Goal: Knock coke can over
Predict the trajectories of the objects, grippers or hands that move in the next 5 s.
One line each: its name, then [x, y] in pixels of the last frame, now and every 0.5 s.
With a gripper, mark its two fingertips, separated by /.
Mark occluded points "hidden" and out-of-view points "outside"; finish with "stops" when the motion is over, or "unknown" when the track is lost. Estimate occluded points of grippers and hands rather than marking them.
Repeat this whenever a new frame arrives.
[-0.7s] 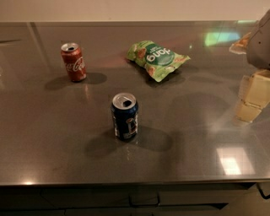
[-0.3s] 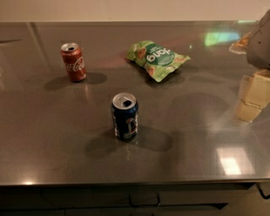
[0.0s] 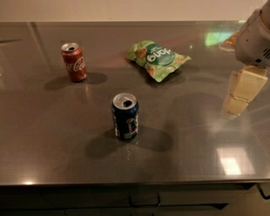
robot gripper: [227, 116]/[221, 47] [205, 103]/[200, 42] [183, 91]/[181, 37] [162, 80]/[163, 30] [140, 77]/[145, 30] [118, 78]/[129, 34] [98, 82]/[115, 38] [89, 79]/[107, 40] [81, 76]/[99, 41] [73, 73]/[92, 43] [70, 71]/[85, 47]

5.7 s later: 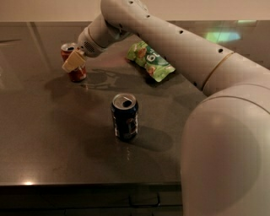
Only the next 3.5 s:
red coke can: [74, 62] [77, 59] [80, 55] [88, 57] [96, 58] [101, 61] [103, 65] [100, 63]
robot gripper: [65, 69]/[77, 52] [69, 65]/[77, 51] [72, 61]/[78, 50] [82, 63]/[87, 51] [92, 66]/[96, 53] [100, 69]/[102, 56] [102, 73]/[103, 59] [99, 72]/[100, 59]

